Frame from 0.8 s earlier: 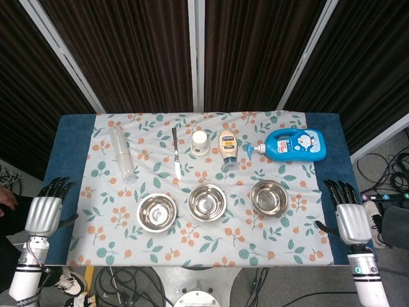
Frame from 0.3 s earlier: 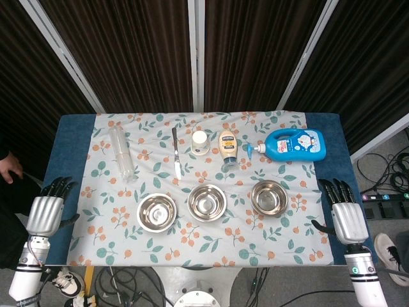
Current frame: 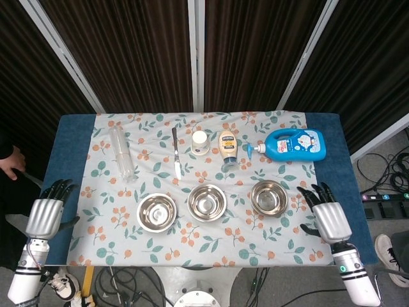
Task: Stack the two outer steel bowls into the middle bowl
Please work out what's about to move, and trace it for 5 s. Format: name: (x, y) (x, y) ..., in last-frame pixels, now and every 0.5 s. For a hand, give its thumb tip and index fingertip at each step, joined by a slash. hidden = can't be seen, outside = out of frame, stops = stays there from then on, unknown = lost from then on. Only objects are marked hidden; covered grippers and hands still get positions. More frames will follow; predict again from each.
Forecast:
steel bowl: (268, 198) (268, 198) (268, 198) (268, 198) (270, 198) (265, 195) (237, 193) (209, 197) (205, 201) stops
left robot hand: (79, 217)/(77, 185) (77, 217)/(75, 185) (75, 217)/(73, 185) (75, 217)/(73, 186) (75, 217)/(72, 186) (75, 215)/(71, 185) (70, 214)/(66, 184) (65, 216)/(60, 183) (64, 216)/(60, 182) (81, 221)/(84, 189) (118, 227)/(124, 207)
right robot hand: (300, 225)/(297, 187) (281, 223)/(276, 200) (273, 219)/(267, 198) (270, 218)/(264, 201) (269, 217)/(264, 202) (264, 215)/(259, 200) (238, 214)/(230, 199) (215, 216)/(206, 203) (217, 216)/(206, 200) (244, 216)/(230, 189) (270, 203)/(265, 175)
human hand: (15, 179)/(25, 171) (6, 222)/(19, 213) (1, 217)/(13, 212) (16, 182)/(26, 178) (15, 193)/(23, 188) (7, 210)/(17, 204) (12, 197)/(22, 192) (15, 164)/(29, 159) (3, 203)/(8, 197) (1, 214)/(6, 205) outside

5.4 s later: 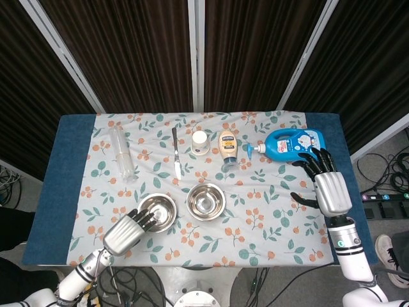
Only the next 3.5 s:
steel bowl: (157, 212) (157, 212) (158, 213) (161, 215) (171, 210) (193, 205) (204, 204) (206, 201)
left robot hand: (147, 232)/(157, 221) (151, 230)/(160, 218) (154, 230)/(162, 219) (157, 231)/(164, 220) (168, 226)/(175, 214) (191, 221)/(200, 208) (197, 217)/(208, 201) (178, 206)/(190, 186)
right robot hand: (291, 193)/(292, 164) (299, 190)/(302, 160) (302, 189)/(306, 159) (305, 189)/(309, 158) (310, 186)/(317, 154) (322, 183)/(334, 150) (331, 183)/(343, 150) (328, 187)/(339, 154)
human hand: outside outside outside outside outside (7, 173)/(11, 168) (10, 180)/(16, 175) outside

